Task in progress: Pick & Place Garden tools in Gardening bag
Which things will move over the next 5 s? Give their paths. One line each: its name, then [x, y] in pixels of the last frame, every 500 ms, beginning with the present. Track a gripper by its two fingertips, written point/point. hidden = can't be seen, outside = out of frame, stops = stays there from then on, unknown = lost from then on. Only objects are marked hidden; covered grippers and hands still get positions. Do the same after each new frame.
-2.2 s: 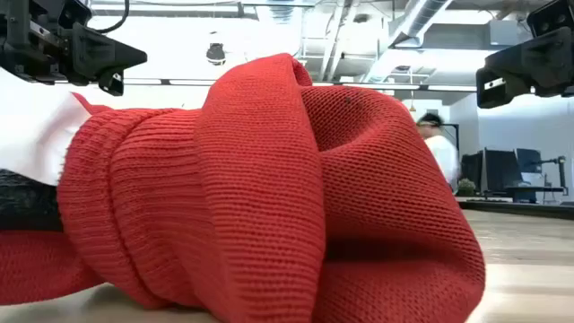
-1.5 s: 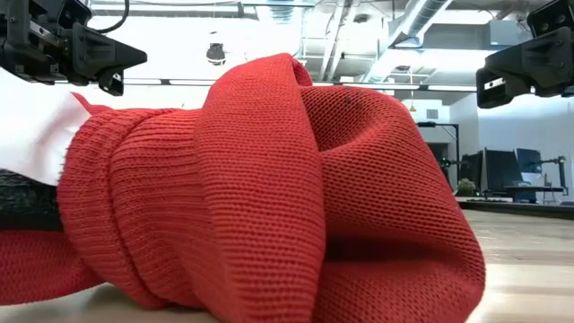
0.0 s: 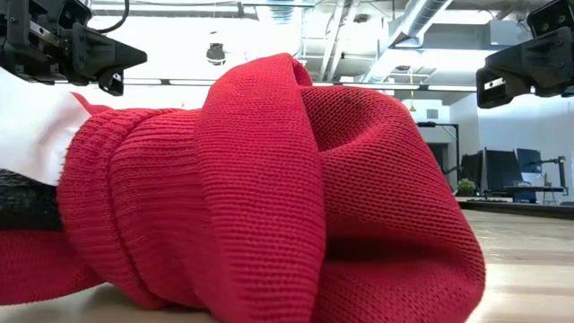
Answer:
robot's left gripper: [146, 58]/[146, 58] [146, 58]/[146, 58] [146, 58]/[146, 58] [146, 57]/[146, 56] [146, 45]/[146, 45] [146, 44]/[146, 44] [146, 43]/[146, 43] [146, 43]/[146, 43] [147, 46]/[147, 46] [150, 56]/[150, 56] [151, 57]/[150, 56]

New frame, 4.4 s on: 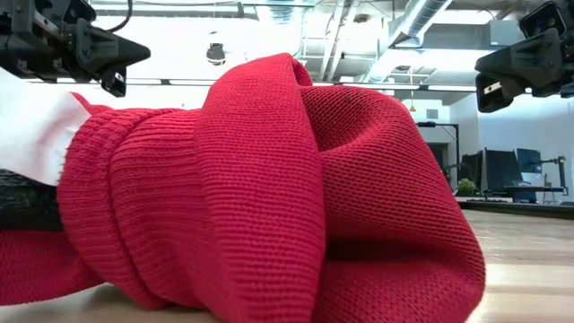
robot's left gripper: [150, 54]/[150, 54] [151, 57]/[150, 56] [151, 55]/[150, 55] [151, 52]/[151, 52] [151, 52]/[151, 52] [151, 51]/[151, 51] [180, 67]/[180, 67] [189, 90]/[189, 90] [193, 90]/[193, 90] [201, 113]/[201, 113] [213, 102]/[213, 102]
robot's right gripper: [474, 66]/[474, 66] [474, 65]/[474, 65] [474, 65]/[474, 65] [474, 65]/[474, 65] [472, 58]/[472, 58] [468, 51]/[468, 51] [452, 70]/[452, 70] [437, 86]/[437, 86] [415, 71]/[415, 71] [409, 78]/[409, 78] [409, 78]/[409, 78]

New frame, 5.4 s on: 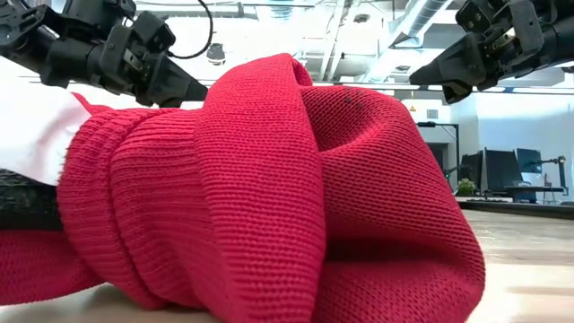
robot's left gripper: [216, 96]/[216, 96] [226, 106]/[226, 106] [236, 147]/[236, 147] [238, 152]/[238, 152] [243, 176]/[243, 176] [242, 193]/[236, 197] [244, 193]/[234, 202] [241, 205]/[232, 213] [236, 211]/[229, 214] stops

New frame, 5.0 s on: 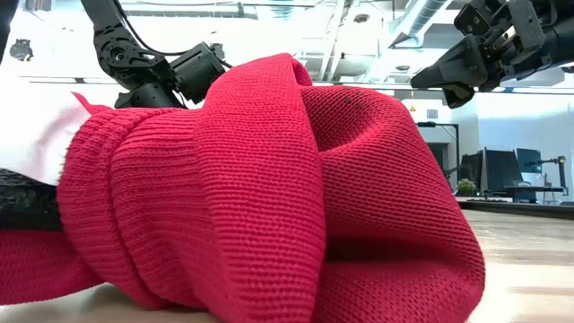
green-handled pruning shears: hidden hidden [283, 68] [300, 68] [314, 68] [312, 72] [309, 77] [307, 76] [307, 75] [313, 84] [323, 85]
robot's left gripper: [233, 211]/[232, 211] [238, 197]/[237, 197] [268, 80]/[268, 79] [290, 81]/[292, 81] [307, 77]/[308, 78] [306, 79]/[308, 79] [305, 85]/[306, 85] [303, 87]/[305, 88] [302, 87]/[305, 88] [303, 81]/[306, 82] [294, 93]/[303, 97]
robot's right gripper: [410, 81]/[410, 81] [410, 81]/[410, 81] [409, 81]/[409, 81] [397, 43]/[397, 43] [373, 64]/[374, 67] [334, 47]/[340, 67] [320, 52]/[325, 65] [322, 56]/[324, 60] [323, 57]/[323, 57] [325, 69]/[325, 70] [334, 63]/[334, 64]

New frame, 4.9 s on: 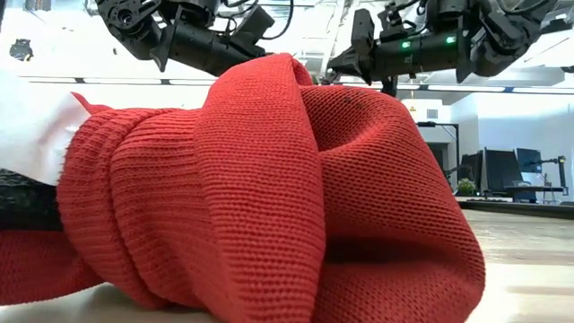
green-handled pruning shears: [316, 86] [351, 80] [370, 72] hidden hidden hidden hidden hidden hidden hidden hidden
robot's left gripper: [297, 87]/[305, 90] [282, 114]/[285, 116] [247, 99]/[248, 99] [230, 93]/[230, 93] stops
robot's right gripper: [330, 66]/[330, 66] [362, 55]/[362, 56] [385, 48]/[385, 48] [375, 94]/[375, 94] [371, 141]/[371, 141] [370, 146]/[372, 147] [367, 122]/[373, 126] [381, 41]/[382, 46] [379, 56]/[379, 57] [373, 57]/[373, 57] [368, 82]/[368, 82]

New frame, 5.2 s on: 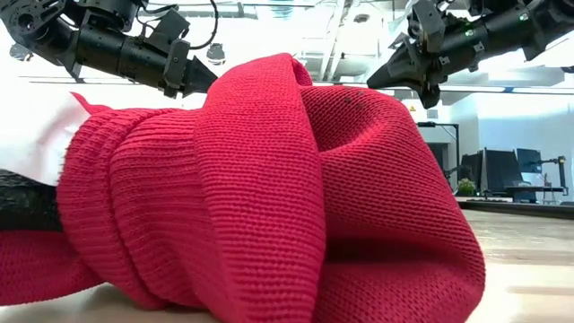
robot's left gripper: [232, 91]/[232, 91] [234, 80]/[234, 80] [232, 87]/[232, 87] [232, 87]/[232, 87] [226, 83]/[226, 83] [214, 22]/[214, 22] [200, 21]/[200, 20] outside [111, 50]/[111, 50] [115, 66]/[71, 39] [98, 148]/[4, 108]
robot's right gripper: [367, 83]/[367, 83] [373, 72]/[373, 72] [375, 70]/[375, 70] [375, 70]/[375, 70] [375, 70]/[375, 70] [375, 70]/[375, 70] [375, 70]/[375, 70] [377, 75]/[377, 75] stops

